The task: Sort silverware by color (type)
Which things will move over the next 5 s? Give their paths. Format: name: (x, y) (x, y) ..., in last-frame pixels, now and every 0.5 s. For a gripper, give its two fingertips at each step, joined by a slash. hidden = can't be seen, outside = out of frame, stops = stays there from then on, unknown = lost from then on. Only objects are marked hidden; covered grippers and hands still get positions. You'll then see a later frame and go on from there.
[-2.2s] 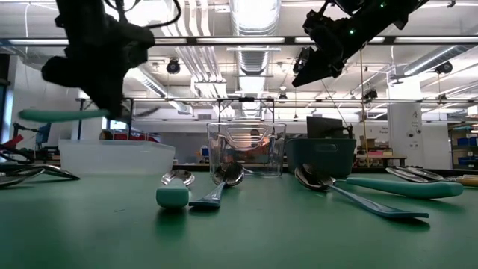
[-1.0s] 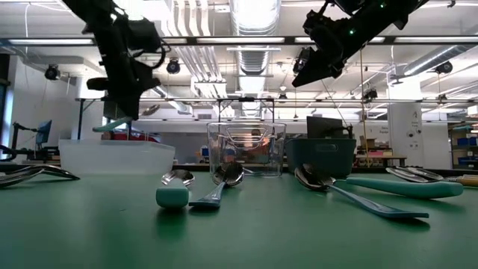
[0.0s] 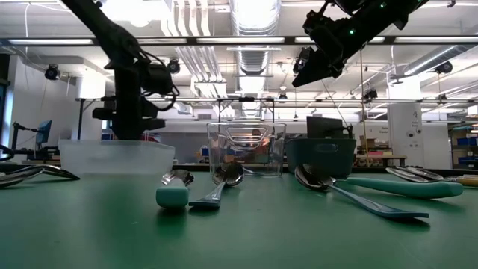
robot's left gripper: (129, 152)/(130, 152) (124, 155)/(125, 155) (122, 155)/(123, 155) (119, 157)/(120, 157) (117, 158)/(118, 158) (117, 158)/(118, 158) (116, 158)/(119, 158) (116, 158)/(119, 158) (116, 158)/(119, 158) (117, 150)/(125, 150) (158, 99)/(164, 97)

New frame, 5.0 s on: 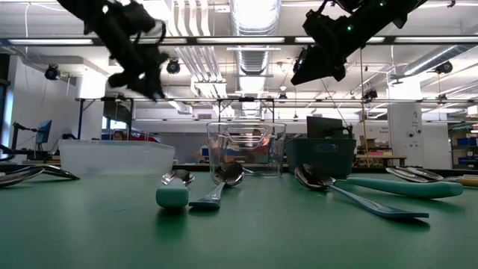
wooden-handled spoon: (442, 179) (442, 179) (442, 179) (442, 179) (442, 179) (442, 179) (442, 179) (442, 179) (442, 179) (442, 179) (417, 163)
robot's left gripper: (158, 99)/(164, 97) (199, 46)/(201, 42) (205, 25)/(207, 22) (192, 33)/(196, 31) (190, 31)/(193, 30) (184, 29)/(188, 27) (181, 27)/(184, 24) (172, 26)/(174, 24) stops
robot's right gripper: (291, 83)/(291, 84) (287, 79)/(288, 79) (276, 59)/(276, 60) (270, 59)/(270, 60) (316, 118)/(316, 118) (386, 129)/(387, 130) (470, 161)/(470, 161) (463, 167)/(463, 167) (443, 169)/(448, 168) (444, 178)/(449, 177) (447, 194)/(449, 194)

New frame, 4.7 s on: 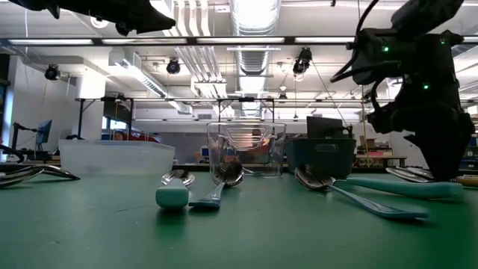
wooden-handled spoon: (442, 179) (400, 152) (358, 124) (316, 96) (311, 105) (313, 118) (316, 141) (316, 147) (312, 140) (305, 122) (284, 65)
robot's left gripper: (171, 26)/(174, 24) (171, 26)/(174, 24) (171, 26)/(174, 24) (172, 27)/(175, 25) (172, 28)/(175, 25) (172, 27)/(175, 25) (172, 27)/(175, 25) (172, 27)/(175, 25) (172, 28)/(175, 25) (184, 25)/(184, 22) (214, 18)/(214, 13)
robot's right gripper: (447, 190)/(451, 189) (444, 193)/(445, 193) (409, 158)/(409, 158) (298, 94)/(298, 95) (271, 104)/(271, 104) (302, 117)/(302, 117) (309, 143)/(309, 143) (309, 149)/(309, 149) (309, 150)/(309, 150) (304, 124)/(304, 124) (274, 54)/(274, 54)

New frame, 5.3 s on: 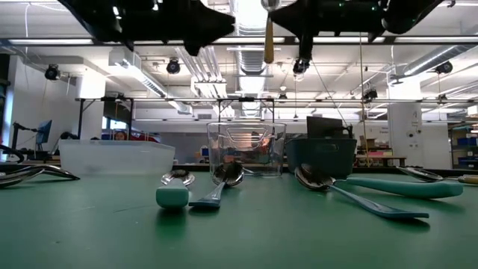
wooden-handled spoon: (269, 28) (264, 25) (264, 25) (264, 26) (264, 29) (264, 29) (289, 52) (308, 111) (309, 127) (310, 139) (311, 137)
robot's left gripper: (234, 27)/(234, 20) (262, 40)/(261, 28) (270, 39)/(269, 31) (270, 38)/(269, 37) (270, 41)/(269, 40) (269, 41)/(269, 39) (240, 46)/(241, 35) (186, 12)/(186, 0) (157, 0)/outside outside outside
robot's right gripper: (267, 17)/(267, 17) (262, 5)/(262, 5) (262, 5)/(262, 5) (262, 9)/(262, 12) (257, 1)/(257, 12) (248, 10)/(248, 11) (272, 54)/(272, 54) (292, 116)/(292, 116) (295, 140)/(295, 140) (297, 148)/(297, 148) (297, 142)/(297, 142)

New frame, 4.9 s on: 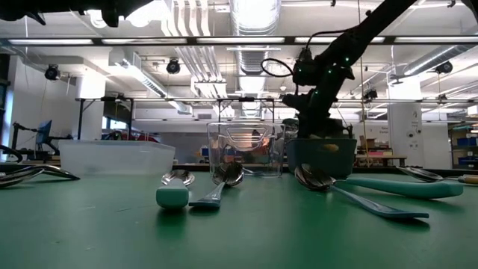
robot's left gripper: outside outside outside outside outside outside outside outside (156, 5)/outside (176, 56)/(178, 40) (157, 83)/(163, 65)
robot's right gripper: (297, 144)/(298, 144) (297, 143)/(297, 143) (306, 157)/(306, 157) (302, 156)/(302, 156) (301, 155)/(303, 157) (300, 154)/(304, 157) (303, 147)/(308, 151) (305, 142)/(309, 144) (294, 121)/(297, 123) (283, 75)/(285, 78) (282, 78)/(283, 80)

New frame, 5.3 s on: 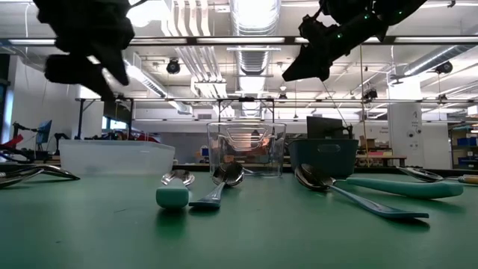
shiny metal spoon: (27, 171) (27, 171) (27, 171) (27, 171) (27, 171) (31, 170) (31, 170) (30, 170) (28, 169) (42, 114) hidden
robot's left gripper: (113, 100)/(124, 86) outside/(4, 132) outside outside outside outside outside outside outside (24, 116)/(24, 116) outside

